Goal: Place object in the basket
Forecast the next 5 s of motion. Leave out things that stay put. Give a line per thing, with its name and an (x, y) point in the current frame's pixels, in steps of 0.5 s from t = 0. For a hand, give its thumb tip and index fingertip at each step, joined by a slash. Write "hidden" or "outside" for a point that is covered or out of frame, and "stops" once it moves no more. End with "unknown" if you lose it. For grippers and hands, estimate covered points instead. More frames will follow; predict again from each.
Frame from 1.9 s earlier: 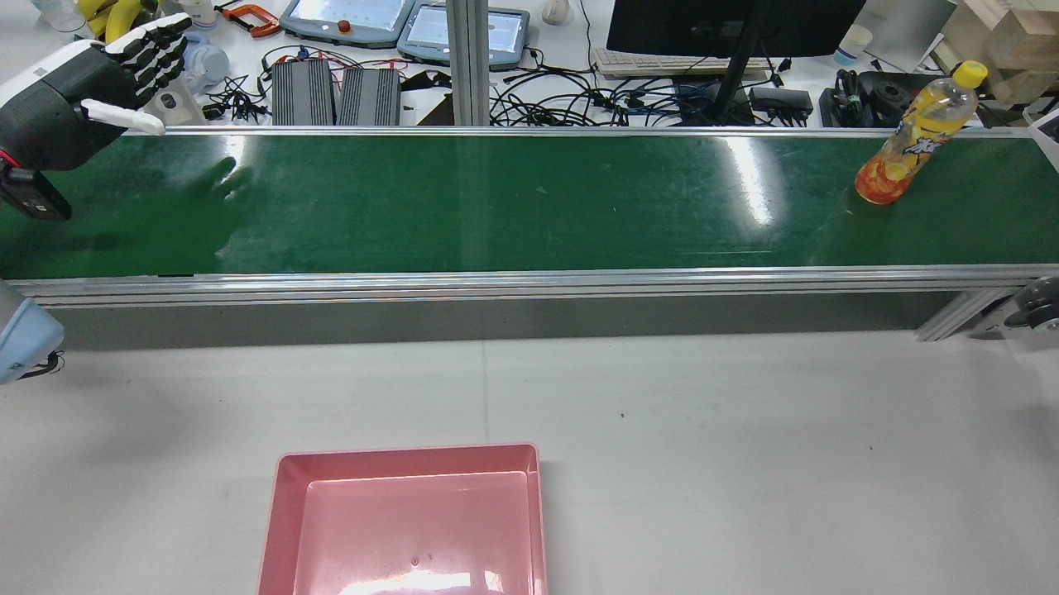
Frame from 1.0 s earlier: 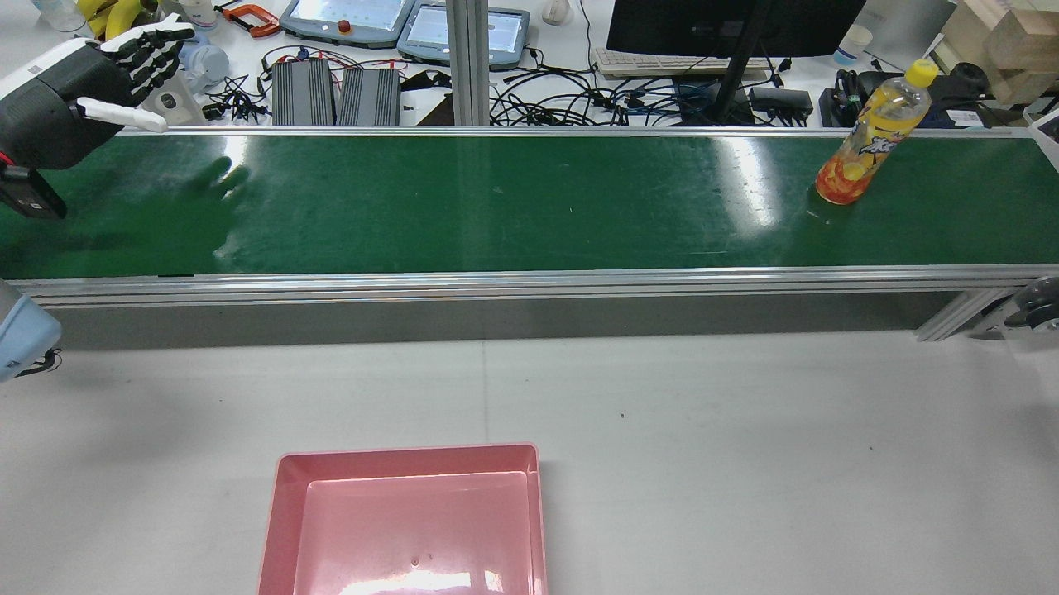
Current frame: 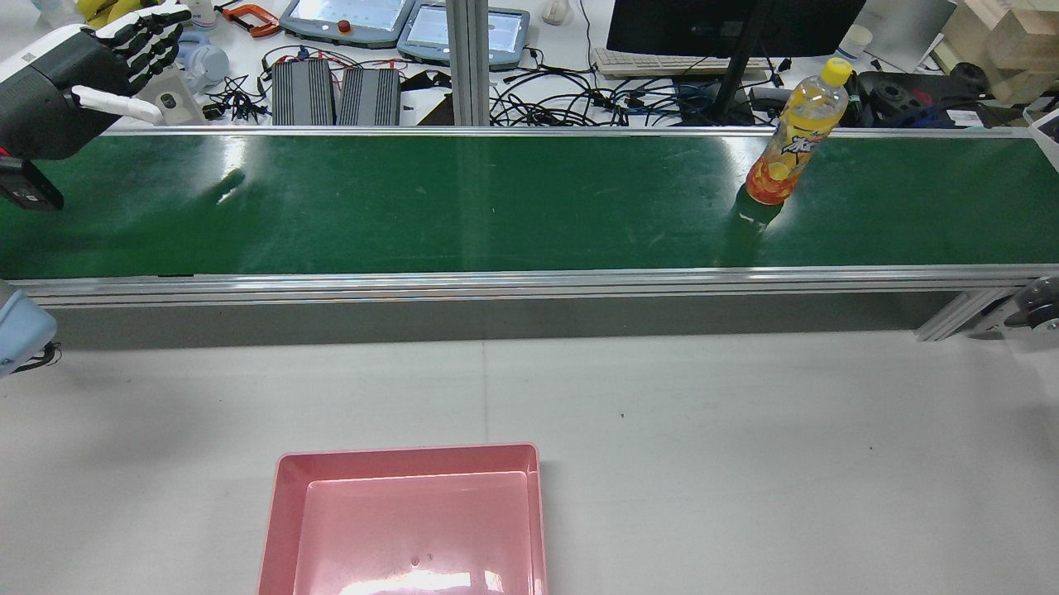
yellow-capped iced tea bottle: (798, 134) (776, 134) (743, 134) (703, 133) (659, 132) (631, 132) (595, 132) (571, 132) (525, 131) (491, 131) (454, 131)
left black-and-white robot hand: (161, 117)/(190, 12) (151, 116)/(181, 8) (139, 110)/(171, 3) (124, 109)/(158, 4) (110, 113)/(143, 7) (115, 118)/(148, 17) (122, 123)/(150, 27) (122, 121)/(152, 18) (164, 127)/(193, 26) (195, 132)/(225, 33) (201, 138)/(232, 38)

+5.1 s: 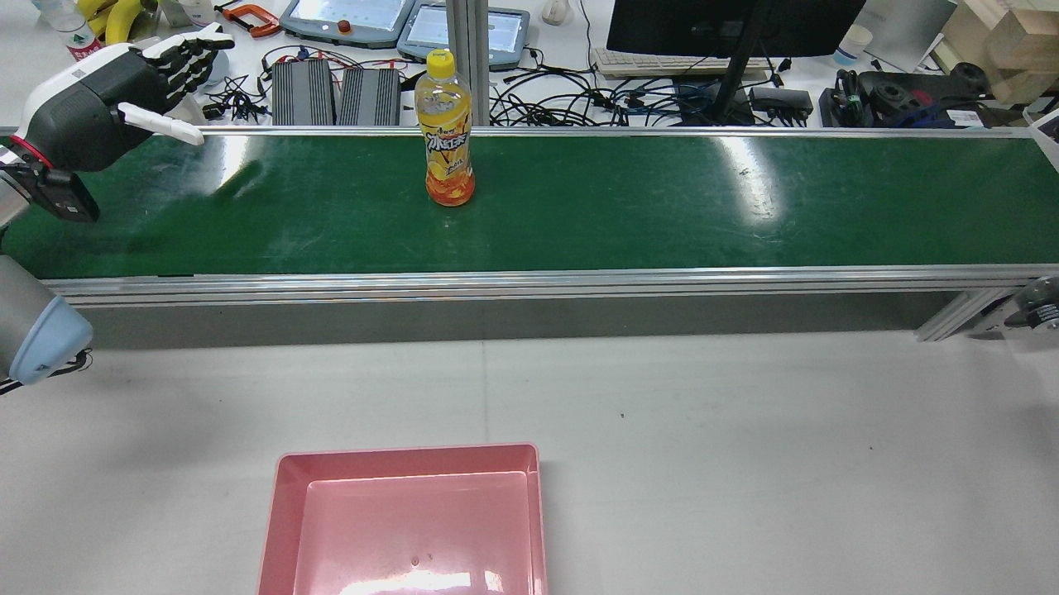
yellow-capped iced tea bottle: (445, 131) (419, 131) (371, 131) (344, 131) (302, 131) (265, 129) (251, 132) (313, 175) (386, 224) (459, 337) (461, 427)
left black-and-white robot hand: (202, 139)/(233, 40) (200, 132)/(237, 27) (218, 132)/(254, 34) (245, 143)/(281, 48) (268, 155)/(304, 59) (282, 160)/(315, 71) (270, 152)/(290, 122) (328, 197)/(350, 175) (396, 251)/(423, 228) (463, 369)/(496, 346) (464, 466)/(501, 433)

